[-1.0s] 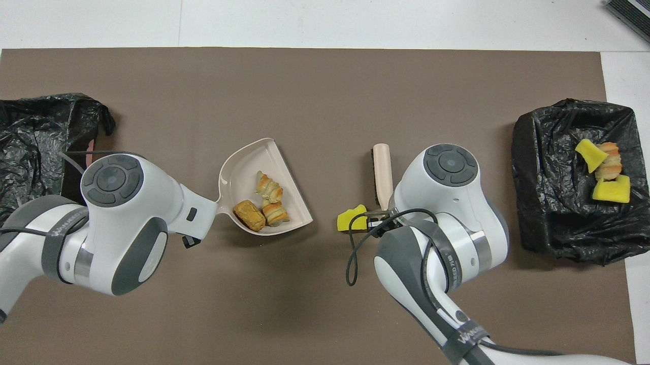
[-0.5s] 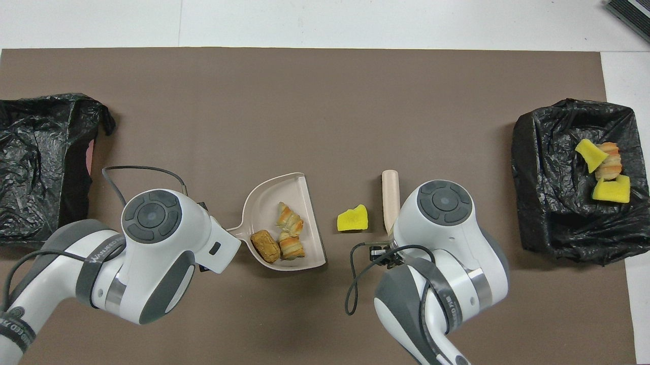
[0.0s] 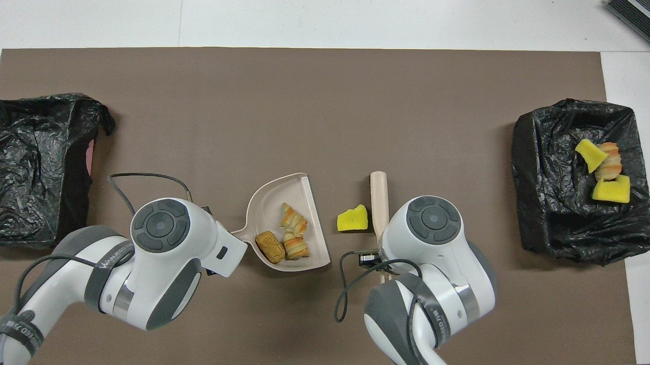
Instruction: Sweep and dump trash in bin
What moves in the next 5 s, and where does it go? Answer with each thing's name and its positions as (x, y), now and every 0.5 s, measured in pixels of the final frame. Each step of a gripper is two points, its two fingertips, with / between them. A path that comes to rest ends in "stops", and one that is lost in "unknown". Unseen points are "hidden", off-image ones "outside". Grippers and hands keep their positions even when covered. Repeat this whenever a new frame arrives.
beige dustpan: (280, 224) (277, 219) (267, 209) (260, 200) (163, 157) (50, 132) (15, 152) (0, 172) (0, 177) (0, 163) (1, 135)
beige hand brush: (382, 236) (353, 242) (354, 239) (365, 236) (317, 277) (306, 295) stops
yellow sponge piece: (352, 219) (324, 223) (305, 217) (301, 206) (210, 144) (89, 106) (41, 125) (26, 148) (39, 158) stops
striped croissant: (294, 219) (285, 212) (273, 202) (265, 193) (165, 146) (44, 119) hidden hidden (4, 155) (13, 145) hidden
striped croissant: (296, 246) (293, 240) (286, 229) (281, 218) (195, 163) (81, 132) (32, 151) (9, 175) (18, 185) (26, 183) (29, 182)
golden brown pastry: (269, 246) (268, 241) (261, 232) (256, 224) (171, 180) (59, 154) hidden hidden (0, 194) (0, 188) (0, 185)
robot's left gripper: (219, 248)/(216, 235) (223, 249)/(220, 237) (205, 241)/(200, 230) (195, 233)/(188, 223) (116, 218)/(105, 210) outside outside outside outside outside outside
robot's right gripper: (382, 268)/(371, 268) (342, 277)/(332, 278) (379, 266)/(368, 267) (366, 275)/(355, 276) (323, 316)/(312, 317) (313, 332)/(301, 332) (329, 307)/(288, 306) (385, 244)/(341, 246) (455, 196)/(412, 205) (522, 181)/(481, 186) (582, 173)/(534, 179)

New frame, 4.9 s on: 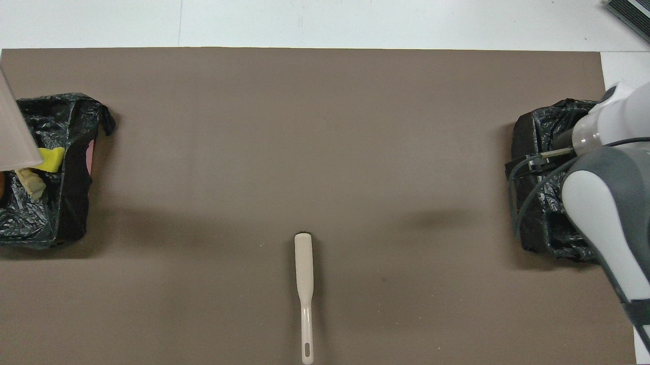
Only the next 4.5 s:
beige dustpan: (0, 137) (23, 117) (167, 91) (277, 104) (311, 135) (320, 146) stops
robot's left gripper: outside (45, 141)/(28, 132) (191, 148)/(175, 145) (295, 167)/(281, 167) (315, 190)/(302, 189) (324, 197)/(311, 197) (325, 186)/(293, 189) (244, 165)/(201, 169) (130, 173)/(82, 173) (78, 178)/(19, 178)
robot's right gripper: (575, 172)/(528, 178) outside/(599, 182) (645, 181)/(588, 186) stops

